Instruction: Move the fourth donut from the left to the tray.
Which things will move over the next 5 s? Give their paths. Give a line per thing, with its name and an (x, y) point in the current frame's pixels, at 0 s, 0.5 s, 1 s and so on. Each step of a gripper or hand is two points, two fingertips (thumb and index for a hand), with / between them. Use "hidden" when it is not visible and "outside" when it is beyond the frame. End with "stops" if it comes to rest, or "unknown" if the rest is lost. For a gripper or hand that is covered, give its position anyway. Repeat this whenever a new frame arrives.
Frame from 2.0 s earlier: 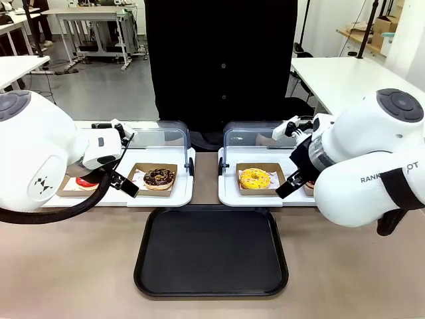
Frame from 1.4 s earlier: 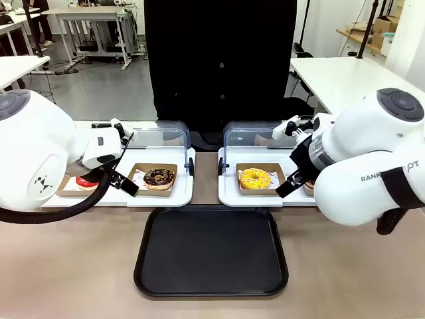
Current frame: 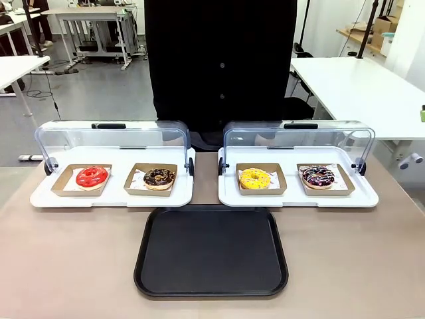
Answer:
robot's left gripper: outside (5, 134)/(9, 129) stops

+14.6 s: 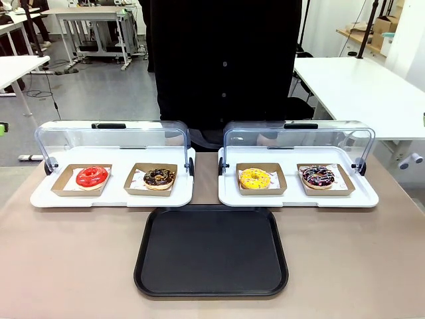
hand on the left: (182, 138)/(176, 144) (182, 138)/(176, 144) (181, 139)/(175, 145) (175, 139)/(169, 146) (160, 140)/(154, 148) (158, 141)/(152, 149) (167, 140)/(161, 147) (176, 139)/(170, 146) (180, 138)/(175, 146) stops
hand on the right: (259, 138)/(265, 146) (261, 137)/(265, 145) (305, 118)/(308, 133) (332, 109)/(335, 126) stops
robot's right gripper: (424, 119)/(423, 122) (424, 119)/(423, 122) (424, 119)/(423, 122) (424, 119)/(423, 122) (424, 119)/(423, 122) (424, 119)/(423, 122) (418, 120)/(418, 123) (377, 132)/(378, 147) (361, 161)/(372, 186) (360, 163)/(370, 188) (350, 165)/(359, 190)

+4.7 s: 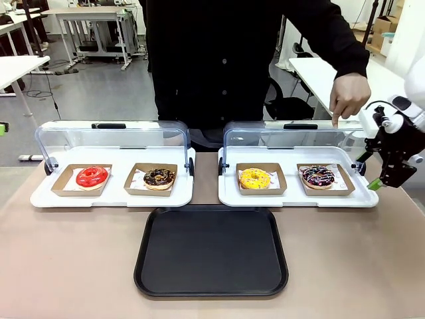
dark sprinkled donut in paper box: (325, 179) (325, 179) (325, 179) (325, 179) (325, 179) (327, 178) (328, 177) (325, 176) (315, 171) (304, 165) (282, 173)
hand on the right: (332, 110)/(335, 126) (331, 111)/(335, 126) (331, 111)/(335, 126) (331, 111)/(335, 127) (331, 112)/(335, 127) (331, 112)/(335, 127) (316, 116)/(320, 130) (256, 135)/(262, 143) (255, 138)/(262, 145) stops
robot's right gripper: (359, 163)/(369, 188) (346, 169)/(355, 193) (342, 172)/(350, 197) (341, 175)/(349, 200) (341, 183)/(345, 197) (343, 187)/(346, 198) (347, 194)/(347, 194) (347, 194)/(347, 195) (343, 181)/(344, 182) (325, 186)/(325, 187) (304, 193)/(304, 194)

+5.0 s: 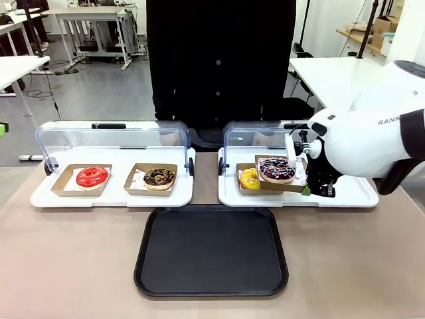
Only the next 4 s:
dark sprinkled donut in paper box: (282, 173) (266, 177) (237, 192) (211, 216) (197, 234) (199, 239) (203, 240) stops
robot's right gripper: (304, 193)/(304, 194) (302, 193)/(302, 193) (255, 212)/(255, 213) (228, 243)/(228, 244) (221, 259)/(221, 259) (221, 264)/(221, 264) (222, 247)/(224, 279) (218, 237)/(218, 265) (236, 213)/(237, 254)

